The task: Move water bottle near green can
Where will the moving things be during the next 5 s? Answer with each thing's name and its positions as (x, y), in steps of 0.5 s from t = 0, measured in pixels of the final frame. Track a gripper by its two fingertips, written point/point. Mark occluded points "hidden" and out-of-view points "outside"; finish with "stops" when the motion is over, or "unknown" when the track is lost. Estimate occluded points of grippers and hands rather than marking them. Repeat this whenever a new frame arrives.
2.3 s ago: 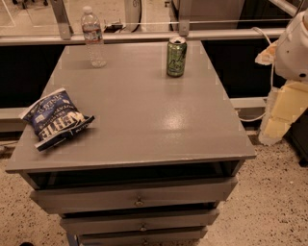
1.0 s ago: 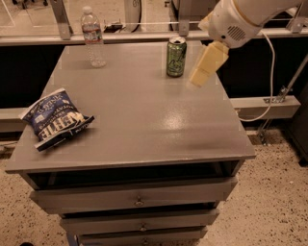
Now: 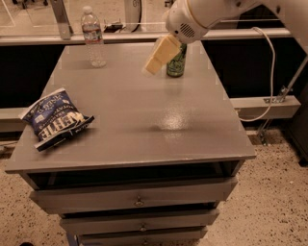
clear plastic water bottle: (93, 38) (93, 38) (93, 38) (93, 38) (93, 38) (92, 38) (94, 36) (115, 30) (149, 29) (154, 20) (159, 11)
robot gripper: (147, 73)/(157, 23) (121, 64)/(131, 25) (95, 55)/(106, 26) (84, 52)/(95, 25) (77, 50)/(89, 26) (79, 43)/(86, 30) (82, 38)/(88, 29) (105, 32)/(110, 23) (138, 32)/(141, 22) (143, 22)/(146, 14) (149, 13)/(151, 6)

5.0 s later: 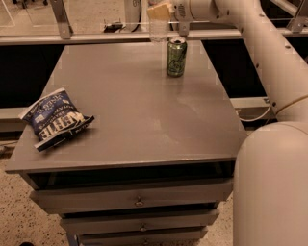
clear plastic water bottle: (159, 11) (182, 5) (202, 2) (209, 11) (209, 24) (204, 38) (202, 43) stops
robot gripper: (149, 13)/(151, 6) (171, 3)/(173, 0) (193, 0)/(193, 0) (200, 8)/(200, 3) (199, 20)/(199, 14) (195, 35)/(196, 28) (192, 41)/(193, 33) (191, 44)/(194, 32) (188, 48)/(193, 30) (189, 49)/(194, 27) (206, 47)/(207, 26)

